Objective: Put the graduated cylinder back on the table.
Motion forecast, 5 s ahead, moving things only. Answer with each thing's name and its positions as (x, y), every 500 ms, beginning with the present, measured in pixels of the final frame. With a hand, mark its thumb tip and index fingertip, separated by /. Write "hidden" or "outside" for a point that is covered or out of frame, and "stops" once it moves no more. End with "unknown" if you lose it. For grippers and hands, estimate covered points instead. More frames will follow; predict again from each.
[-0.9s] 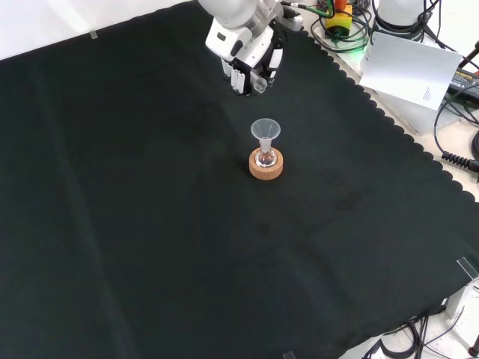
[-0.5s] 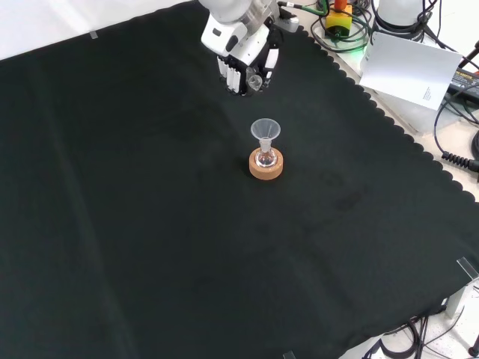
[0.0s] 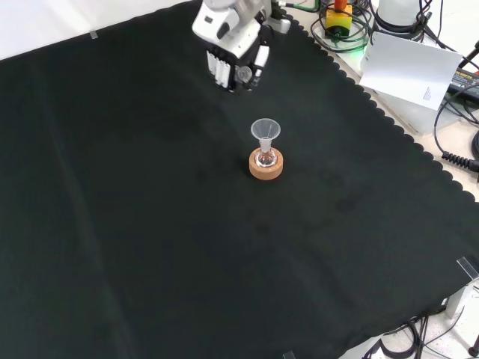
clear glass graduated cylinder: (237, 73) (214, 47) (199, 24) (211, 79) (216, 107) (211, 112) (205, 118) (201, 122) (201, 125) (203, 128) (201, 129)
five-fingered robot hand: (252, 85)/(237, 86) (226, 58)/(207, 57) (209, 36)/(190, 32) (223, 90)/(203, 89) (226, 116)/(208, 115) (221, 121)/(203, 120) (215, 126)/(198, 124) (211, 131)/(194, 129) (210, 132)/(194, 131) (212, 135)/(196, 134) (212, 135)/(192, 136)

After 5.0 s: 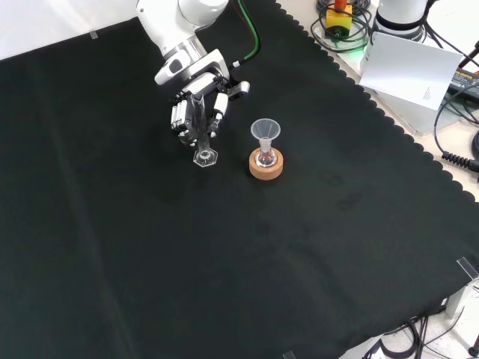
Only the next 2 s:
five-fingered robot hand: (212, 135)/(192, 136) (210, 133)/(186, 134) (214, 128)/(174, 128) (214, 115)/(165, 111) (214, 82)/(163, 71)

